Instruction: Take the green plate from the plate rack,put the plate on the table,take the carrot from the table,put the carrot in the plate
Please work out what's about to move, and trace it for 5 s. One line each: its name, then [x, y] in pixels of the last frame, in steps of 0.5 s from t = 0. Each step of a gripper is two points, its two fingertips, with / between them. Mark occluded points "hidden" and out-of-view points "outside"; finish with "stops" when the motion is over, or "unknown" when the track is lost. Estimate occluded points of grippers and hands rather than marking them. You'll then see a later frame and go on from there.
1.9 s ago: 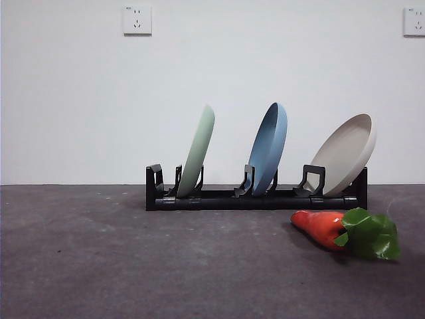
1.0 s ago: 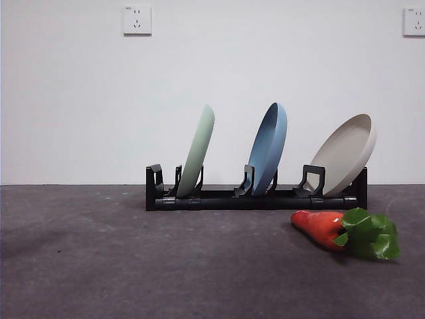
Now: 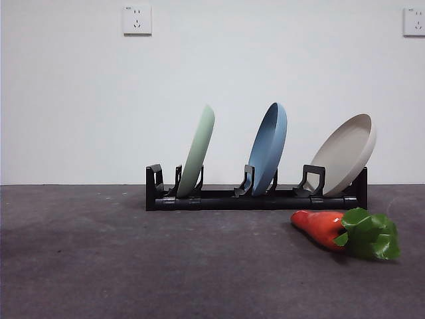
green plate: [196, 151] [196, 151] [196, 151] [196, 151] [196, 151] [197, 150] [198, 148] [194, 103] [171, 43] [170, 116] [175, 188]
left gripper: outside outside [148, 23]/[186, 0] [173, 85]/[212, 64] [189, 127]/[226, 112] [207, 126]/[219, 124] [211, 119]/[216, 121] [209, 71]/[215, 73] outside [203, 146]/[207, 136] [206, 193]/[209, 183]

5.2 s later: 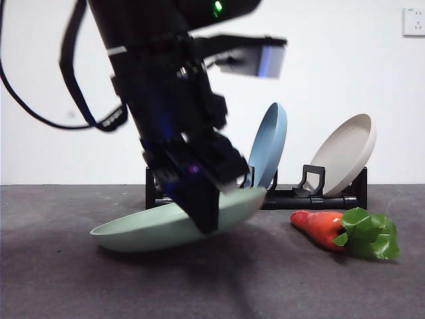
green plate: [179, 220] [183, 236] stops
orange carrot with green leaves: [347, 233] [347, 233] [347, 233] [347, 233] [347, 233] [346, 231] [326, 207] [245, 171] [207, 214] [204, 227] [207, 229]
left gripper: [208, 233]/[211, 223] [222, 243]/[226, 227] [240, 203]/[247, 178] outside outside outside outside outside outside outside outside
right gripper: outside outside outside [342, 108]/[404, 113] [308, 191]/[369, 190] [311, 235]/[360, 222] [298, 203]/[331, 193] [218, 163]/[251, 157] [177, 212]/[210, 204] [168, 187]/[215, 187] [165, 134]/[228, 147]

